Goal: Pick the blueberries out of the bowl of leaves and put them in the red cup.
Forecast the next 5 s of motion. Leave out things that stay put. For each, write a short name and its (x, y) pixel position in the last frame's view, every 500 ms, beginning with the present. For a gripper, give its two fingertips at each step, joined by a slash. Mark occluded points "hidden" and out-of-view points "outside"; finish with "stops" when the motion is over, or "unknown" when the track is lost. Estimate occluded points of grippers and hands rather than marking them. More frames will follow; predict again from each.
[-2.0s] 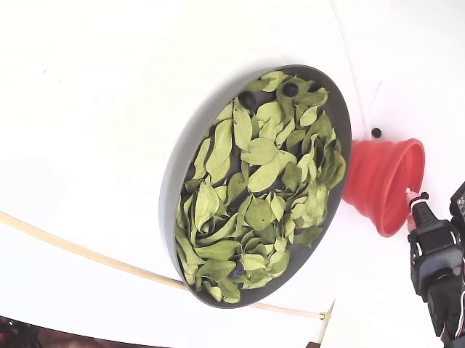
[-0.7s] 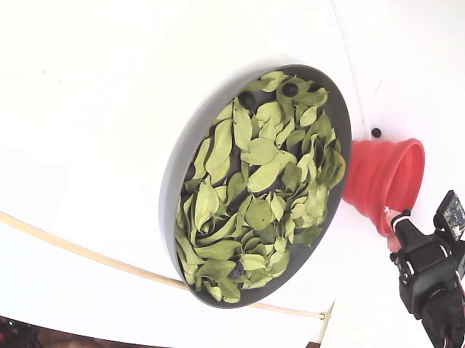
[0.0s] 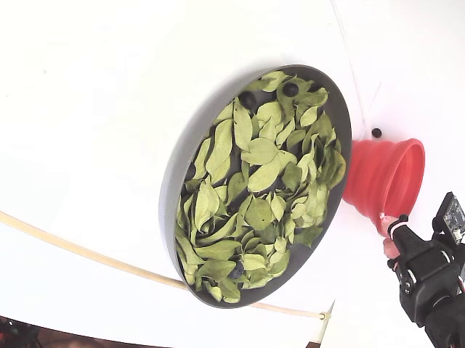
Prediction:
gripper: (386, 235)/(385, 226) (368, 239)/(367, 231) (362, 243)/(361, 234) (344, 254)/(342, 245) (328, 264)/(326, 256) (306, 282)/(302, 274) (295, 291)/(292, 284) (296, 293)/(292, 285) (275, 293)/(271, 285) (258, 295)/(254, 287) (252, 289)/(247, 280)

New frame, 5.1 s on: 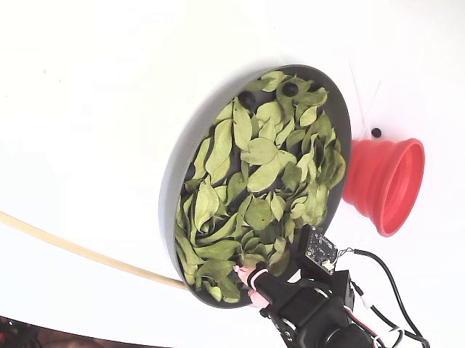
blueberry: (236, 270) (235, 271) (231, 272) hidden hidden hidden hidden (253, 270) (272, 270) (297, 268) (327, 255)
gripper: (250, 287)/(246, 279) (246, 283)/(241, 273) (239, 281)/(234, 271) (235, 276)/(230, 266) (235, 275)/(231, 267) (235, 275)/(232, 269) (243, 273)/(240, 267) (256, 272)/(253, 266) (273, 271)/(270, 265) (294, 267)/(291, 261) (327, 255)/(325, 248)

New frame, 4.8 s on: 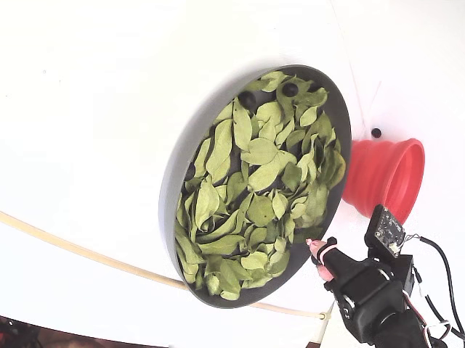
blueberry: (318, 260) (340, 249) (368, 234) (396, 224) (409, 218) (412, 211) (416, 208) hidden hidden hidden hidden
gripper: (318, 258)/(316, 252) (339, 248)/(337, 242) (367, 233)/(365, 227) (397, 221)/(395, 214) (411, 220)/(410, 213) (412, 211)/(411, 205) (415, 208)/(414, 202) (417, 209)/(416, 194) (416, 220)/(415, 206) (402, 233)/(401, 220) (382, 246)/(381, 235)

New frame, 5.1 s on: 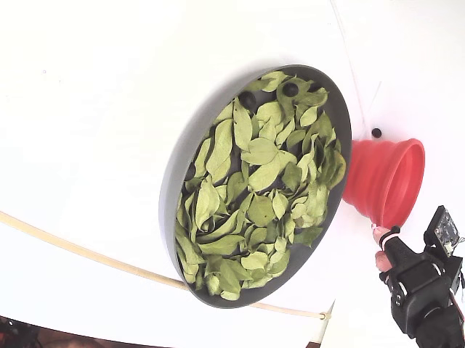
gripper: (378, 249)/(377, 237) (370, 259)/(369, 247) (359, 263)/(358, 252) (340, 261)/(339, 250) (319, 262)/(318, 251) (313, 256)/(312, 245) (304, 251)/(303, 239) (305, 245)/(304, 233) (300, 242)/(299, 230) (299, 236)/(298, 223) (300, 232)/(299, 215)

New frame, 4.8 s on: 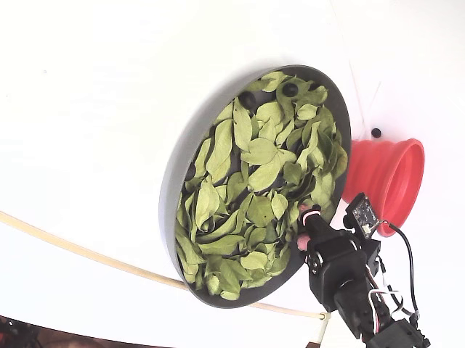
blueberry: hidden hidden hidden hidden hidden hidden hidden (314, 229) (326, 233) (341, 233) (362, 231)
gripper: (299, 233)/(299, 217) (300, 228)/(300, 211) (300, 224)/(299, 214) (290, 228)/(289, 223) (289, 230)/(288, 226) (293, 230)/(292, 225) (304, 229)/(303, 224) (316, 230)/(315, 225) (327, 233)/(327, 228) (345, 233)/(344, 228) (351, 234)/(351, 229)

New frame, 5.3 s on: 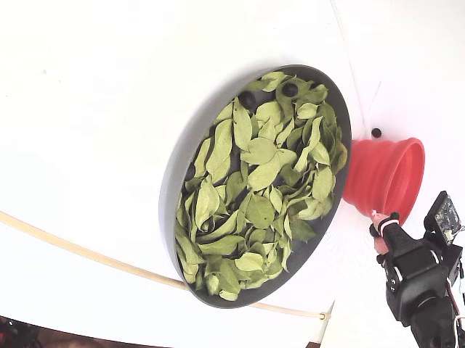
blueberry: (376, 230) (387, 226) (393, 221) (399, 216) (406, 210) (413, 204) hidden hidden hidden hidden hidden
gripper: (376, 231)/(376, 226) (387, 228)/(386, 222) (404, 223)/(404, 218) (402, 220)/(401, 215) (408, 212)/(408, 207) (411, 204)/(411, 198) (416, 204)/(415, 191) (418, 191)/(417, 179) (416, 176)/(415, 165) (386, 164)/(383, 154) (370, 151)/(366, 142)

